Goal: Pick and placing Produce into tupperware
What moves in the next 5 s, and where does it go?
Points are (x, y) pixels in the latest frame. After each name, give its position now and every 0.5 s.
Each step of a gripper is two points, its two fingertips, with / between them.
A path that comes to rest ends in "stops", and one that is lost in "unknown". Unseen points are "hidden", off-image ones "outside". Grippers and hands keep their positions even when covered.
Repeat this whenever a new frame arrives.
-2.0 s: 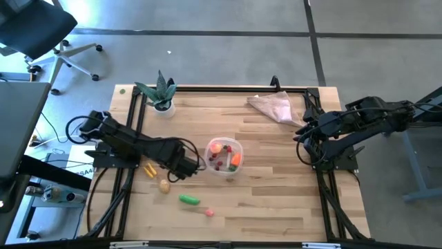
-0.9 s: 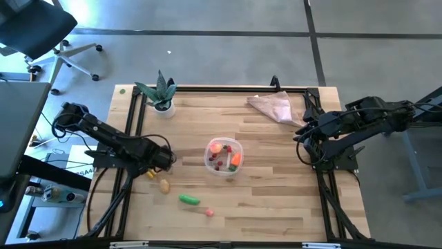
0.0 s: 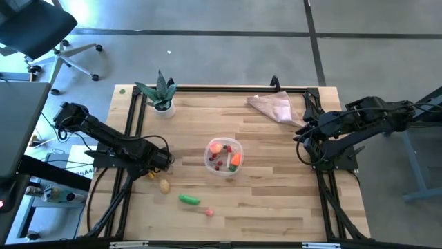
yellow toy baby corn: (152, 169) (153, 169) (153, 169) (153, 169) (154, 169) (158, 169) (166, 169) (169, 168) stops
robot's left gripper: (149, 172)/(157, 167) (151, 169)/(158, 165) (150, 169)/(157, 165) (150, 171)/(158, 167) (151, 170)/(159, 166) (158, 170)/(166, 167) (163, 170)/(171, 169) (175, 161)/(179, 161) (166, 162)/(170, 162) (163, 165)/(172, 166) (165, 166)/(173, 168)

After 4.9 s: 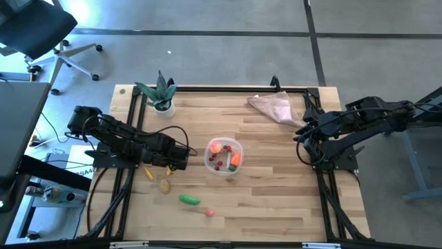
robot's left gripper: (164, 166)/(172, 168) (167, 166)/(173, 167) (167, 167)/(173, 169) (166, 168)/(172, 170) (166, 169)/(171, 171) (168, 170)/(170, 170) (168, 168)/(170, 169) (169, 167)/(171, 168) (170, 167)/(171, 167) (180, 168)/(180, 168) (209, 148)/(210, 149)

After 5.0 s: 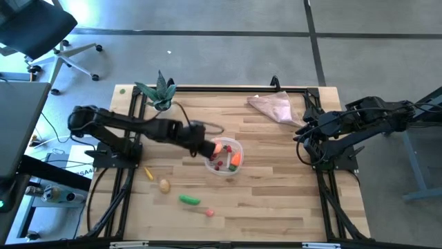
robot's left gripper: (209, 148)/(210, 149) (226, 144)/(227, 145) (222, 155)/(223, 155) (220, 158)/(221, 159) (220, 157)/(221, 158) (219, 156)/(222, 160) (216, 153)/(219, 157) (207, 145)/(210, 149) (206, 142)/(209, 146) (197, 144)/(200, 149) (177, 163)/(179, 168)

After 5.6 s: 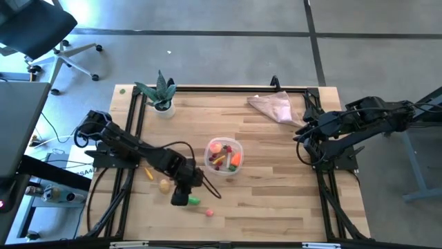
robot's left gripper: (192, 188)/(191, 194) (189, 190)/(187, 199) (187, 194)/(186, 204) (188, 196)/(187, 207) (190, 194)/(188, 205) (189, 188)/(189, 199) (191, 186)/(190, 197) (190, 189)/(190, 195) (191, 189)/(190, 196) (202, 183)/(201, 190) (224, 145)/(224, 152)

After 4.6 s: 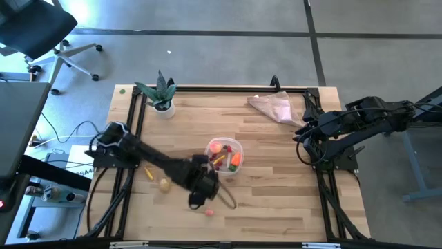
robot's left gripper: (206, 176)/(205, 183) (226, 142)/(226, 149) (227, 152)/(227, 158) (227, 153)/(227, 159) (227, 150)/(228, 156) (228, 151)/(228, 157) (227, 150)/(228, 158) (226, 147)/(228, 155) (213, 173)/(213, 183) (208, 189)/(206, 199) (209, 209)/(207, 217)

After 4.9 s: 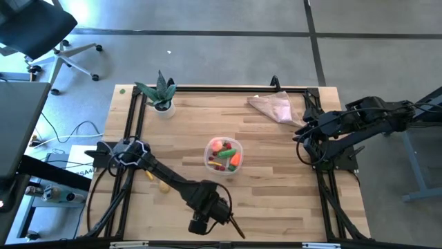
robot's left gripper: (206, 207)/(204, 214) (205, 214)/(203, 221) (206, 209)/(203, 216) (209, 210)/(205, 217) (210, 212)/(207, 218) (209, 212)/(207, 218) (211, 207)/(207, 220) (211, 207)/(206, 219) (211, 207)/(206, 218) (212, 204)/(208, 215) (215, 197)/(212, 208)

